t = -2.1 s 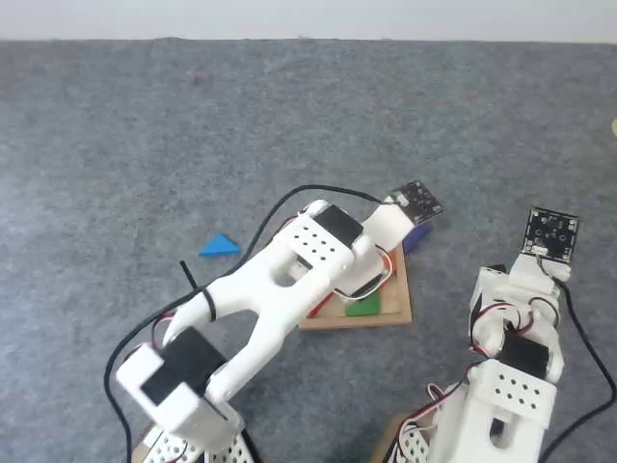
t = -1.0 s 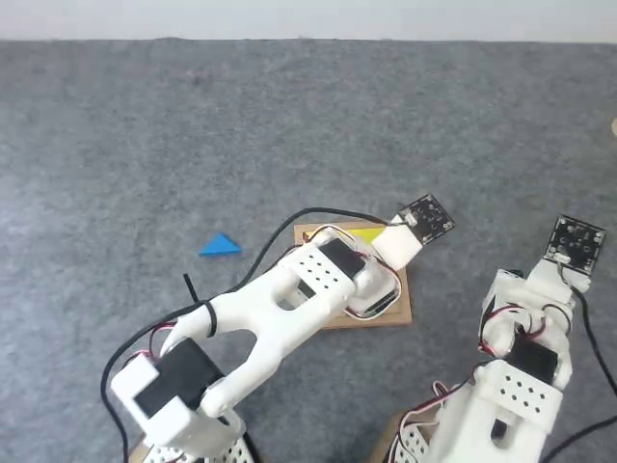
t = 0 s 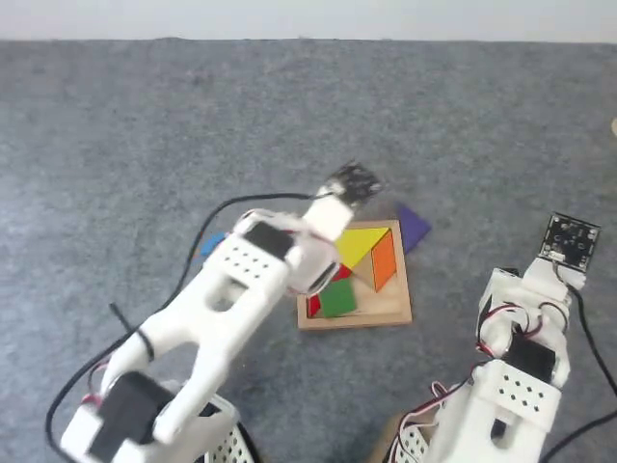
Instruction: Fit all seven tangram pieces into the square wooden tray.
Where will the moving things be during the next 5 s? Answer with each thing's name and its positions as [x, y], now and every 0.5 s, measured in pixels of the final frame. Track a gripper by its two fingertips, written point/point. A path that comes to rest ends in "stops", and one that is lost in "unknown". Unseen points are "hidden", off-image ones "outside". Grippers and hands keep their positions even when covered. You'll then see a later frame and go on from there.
green square piece: [336, 298] [344, 297] [352, 297] [358, 296] [362, 295] [365, 294] [365, 294] [365, 294] hidden hidden [360, 293]
left gripper: [299, 267]/[320, 283] [309, 276]/[329, 292] [320, 286]/[338, 301] [316, 287]/[335, 300] [255, 258]/[282, 259] [204, 233]/[237, 226] stops
right gripper: [508, 269]/[519, 273] [509, 270]/[520, 274] [511, 270]/[521, 274] [508, 271]/[519, 275] [491, 271]/[502, 274] [456, 280]/[468, 280] [389, 317]/[397, 311] [384, 318]/[389, 310] [374, 314]/[380, 306] [363, 304]/[370, 295] [392, 297]/[400, 289]

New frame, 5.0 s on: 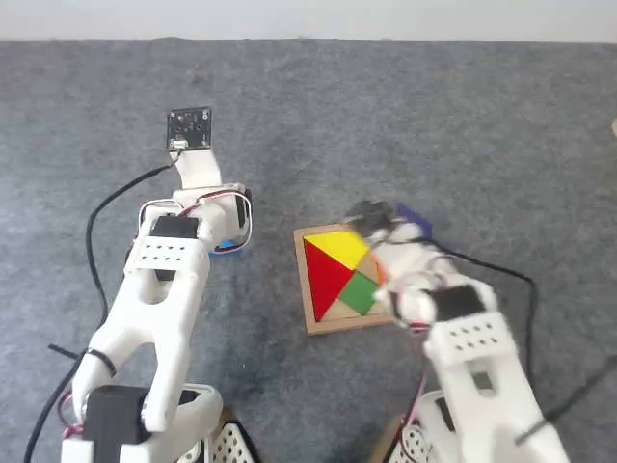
blue triangle piece: [220, 246] hidden hidden [220, 246] [226, 245] [243, 241] [241, 244] [241, 245] [243, 256] [255, 254] hidden
left gripper: [203, 232]/[238, 227] [204, 242]/[234, 247] [205, 245]/[233, 260] [206, 235]/[237, 256] [215, 238]/[239, 263] [228, 234]/[238, 254] [234, 238]/[261, 262] [234, 238]/[260, 260] [241, 246]/[254, 265] [267, 254]/[279, 273] [304, 281]/[315, 301]
right gripper: [392, 297]/[400, 289] [408, 301]/[417, 295] [420, 305]/[430, 299] [420, 305]/[430, 299] [420, 305]/[430, 299] [420, 304]/[430, 298] [420, 303]/[430, 297] [420, 303]/[430, 297] [420, 303]/[430, 297] [429, 302]/[439, 297] [449, 299]/[460, 296]

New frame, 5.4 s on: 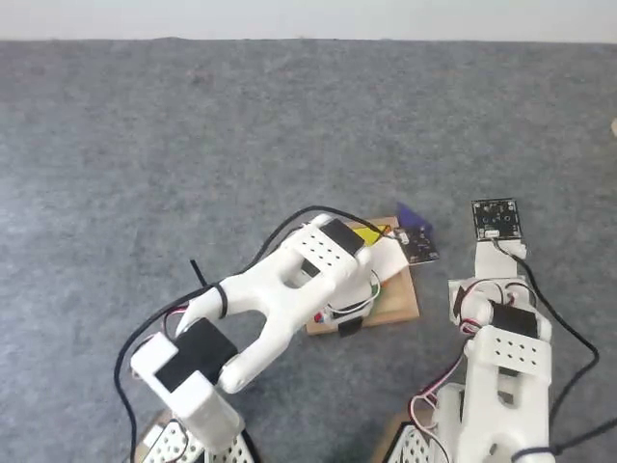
purple triangle piece: [412, 227] [412, 227] [412, 227] hidden hidden [413, 230] hidden hidden [418, 235] [435, 241] [439, 243]
left gripper: [335, 302]/[344, 323] [302, 247]/[326, 256] [220, 219]/[257, 205] [202, 214]/[241, 196] [202, 215]/[241, 197] [202, 215]/[242, 198] [208, 214]/[247, 199] stops
right gripper: [466, 297]/[477, 296] [466, 297]/[477, 296] [445, 275]/[460, 271] [404, 242]/[430, 237] [400, 231]/[429, 226] [407, 226]/[436, 223] [403, 236]/[432, 230] [401, 240]/[430, 232] [403, 238]/[431, 230] [421, 242]/[444, 233] [426, 244]/[447, 235]

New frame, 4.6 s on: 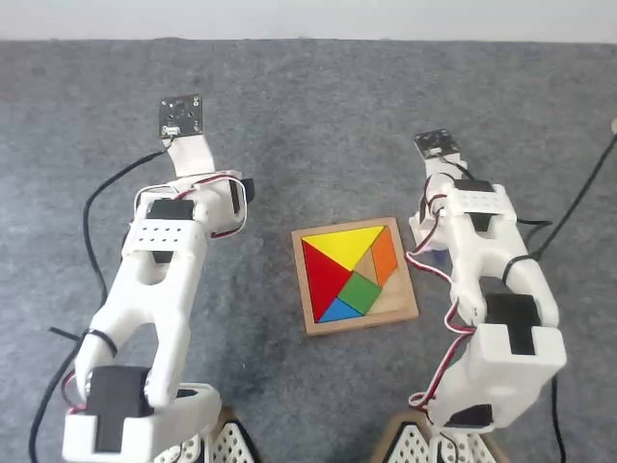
purple triangle piece: [440, 242] [438, 244] [402, 264] [369, 287] [380, 280] [358, 276] [360, 272] hidden hidden hidden hidden
right gripper: [425, 243]/[447, 234] [426, 244]/[447, 236] [398, 268]/[414, 255] [369, 294]/[382, 278] [374, 282]/[395, 277] [360, 277]/[382, 282] [366, 275]/[387, 282] [349, 282]/[371, 281] [353, 283]/[374, 281] [367, 288]/[387, 287] [379, 297]/[398, 295]

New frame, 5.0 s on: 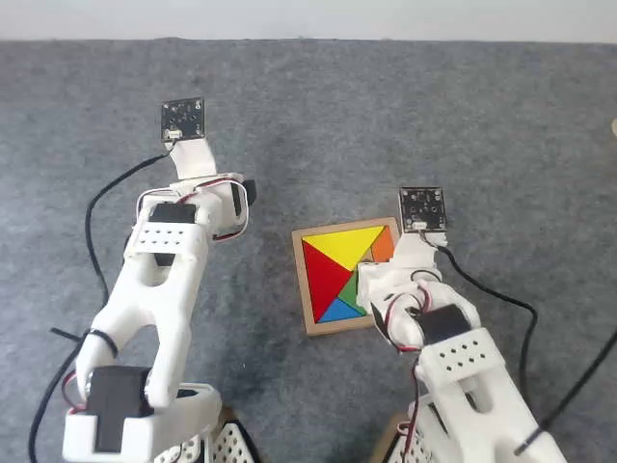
right gripper: [379, 297]/[398, 295] [373, 302]/[391, 298] [368, 307]/[384, 302] [369, 302]/[384, 297] [383, 300]/[397, 296] [398, 304]/[411, 300] [392, 309]/[404, 304] [381, 313]/[393, 307] [377, 308]/[388, 303] [394, 290]/[406, 286] [391, 283]/[403, 280]

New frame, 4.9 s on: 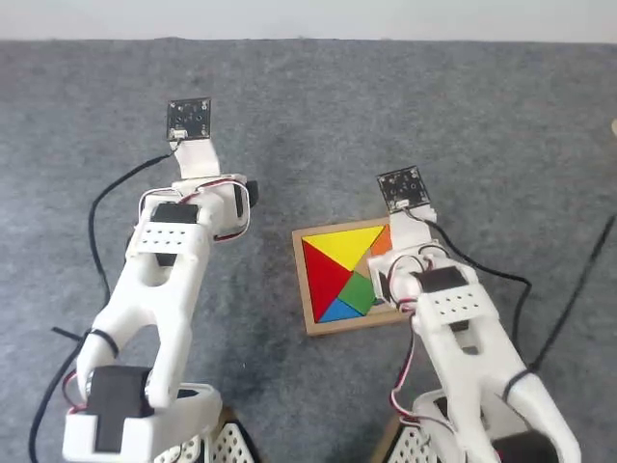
left gripper: [213, 216]/[253, 203] [213, 216]/[253, 203] [213, 216]/[253, 203] [213, 216]/[253, 203] [213, 216]/[253, 203] [213, 216]/[253, 203] [213, 225]/[254, 214] [214, 239]/[257, 232] [214, 253]/[259, 251] [215, 273]/[258, 278] [216, 288]/[256, 297]
right gripper: [391, 283]/[403, 279] [391, 287]/[403, 283] [384, 295]/[395, 290] [374, 287]/[386, 282] [381, 286]/[393, 283] [389, 270]/[402, 267] [399, 265]/[413, 263] [411, 267]/[424, 266] [423, 269]/[435, 268] stops

